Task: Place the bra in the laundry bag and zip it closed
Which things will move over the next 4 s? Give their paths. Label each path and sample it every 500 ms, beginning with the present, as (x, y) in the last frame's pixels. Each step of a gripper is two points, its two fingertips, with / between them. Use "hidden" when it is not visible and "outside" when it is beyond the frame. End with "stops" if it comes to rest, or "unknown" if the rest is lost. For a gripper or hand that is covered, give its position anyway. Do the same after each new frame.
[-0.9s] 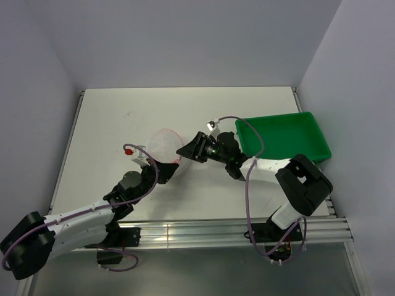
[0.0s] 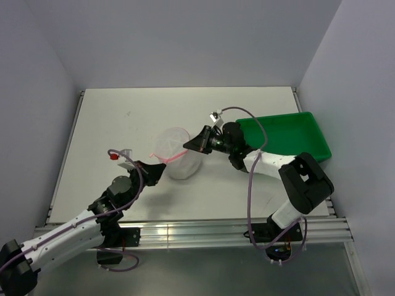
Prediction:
white mesh laundry bag with pink zipper: (178, 154) (172, 152) (171, 152) (170, 154) (174, 154) (176, 135) (177, 131) stops
robot's left gripper: (164, 164)/(164, 164) (162, 166)/(162, 166) (176, 164)/(176, 164) (176, 165)/(176, 165) (167, 165)/(167, 165) (146, 167)/(146, 167) (151, 163)/(151, 163) (144, 148)/(156, 146) (130, 143)/(148, 142)
robot's right gripper: (185, 145)/(185, 145) (182, 131)/(192, 134) (177, 158)/(184, 160) (178, 157)/(180, 158) (183, 150)/(183, 150) (186, 129)/(186, 129) (184, 133)/(192, 134) (207, 123)/(222, 121) (241, 132)/(258, 132)

